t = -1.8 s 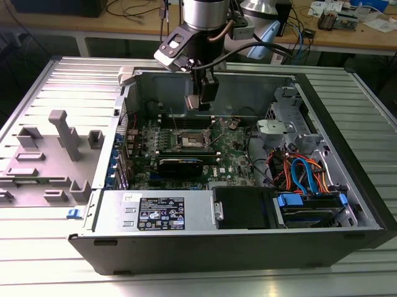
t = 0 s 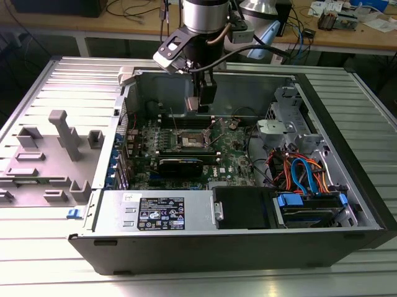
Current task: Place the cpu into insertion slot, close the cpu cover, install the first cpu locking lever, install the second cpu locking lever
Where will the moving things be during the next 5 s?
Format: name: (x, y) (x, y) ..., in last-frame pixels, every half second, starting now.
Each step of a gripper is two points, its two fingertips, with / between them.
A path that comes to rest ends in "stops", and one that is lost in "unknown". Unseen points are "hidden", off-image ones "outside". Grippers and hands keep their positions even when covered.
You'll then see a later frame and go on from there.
square silver CPU chip: (195, 103) (195, 107) (195, 110) (195, 113) (195, 115) (195, 115) (195, 115) (194, 117) (194, 120) (193, 123) (192, 127)
gripper: (202, 110)/(198, 98) (201, 114)/(198, 101) (200, 117)/(198, 104) (200, 119)/(198, 107) (200, 122)/(198, 109) (199, 123)/(197, 110) (199, 123)/(197, 110) (199, 123)/(197, 110) (198, 127)/(197, 114) (198, 130)/(196, 118) (197, 134)/(196, 121)

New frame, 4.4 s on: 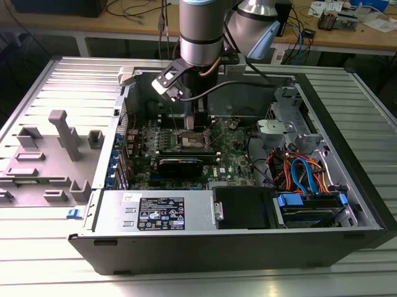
square silver CPU chip: (193, 123) (192, 126) (192, 130) (192, 133) (192, 134) stops
gripper: (198, 130)/(196, 117) (197, 133)/(196, 120) (196, 137)/(195, 124) (196, 140)/(195, 127) (195, 142)/(195, 129) stops

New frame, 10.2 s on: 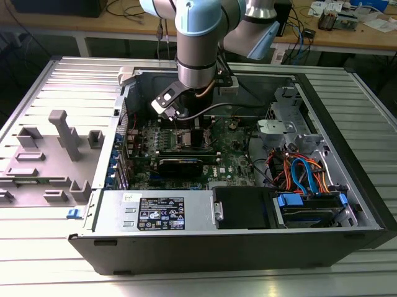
gripper: (195, 147)/(194, 132) (195, 145)/(194, 131) (195, 143)/(194, 129) (195, 139)/(194, 130) (194, 134)/(194, 134) (194, 134)/(194, 134) (194, 134)/(194, 134) (194, 134)/(194, 134) (194, 132)/(194, 132) (195, 127)/(195, 127) (195, 123)/(195, 123)

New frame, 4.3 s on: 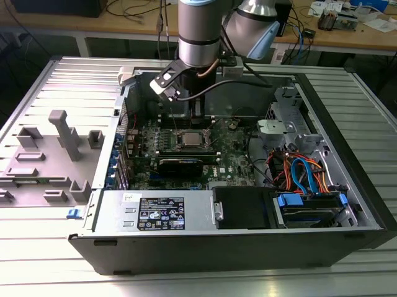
gripper: (195, 129)/(195, 129) (195, 124)/(195, 124) (195, 122)/(195, 122) (195, 121)/(195, 121) (195, 121)/(195, 121) (195, 120)/(195, 120) (196, 118)/(196, 117) (200, 117)/(200, 116) (206, 117)/(206, 117) stops

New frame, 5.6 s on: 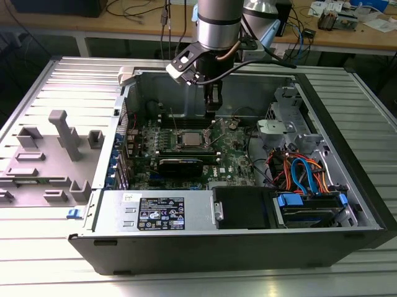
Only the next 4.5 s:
gripper: (209, 117)/(209, 117) (209, 117)/(209, 117) (210, 117)/(210, 117) (213, 117)/(213, 117) (221, 120)/(221, 119) (229, 121)/(229, 121) (234, 123)/(234, 123) (234, 126)/(234, 126) stops

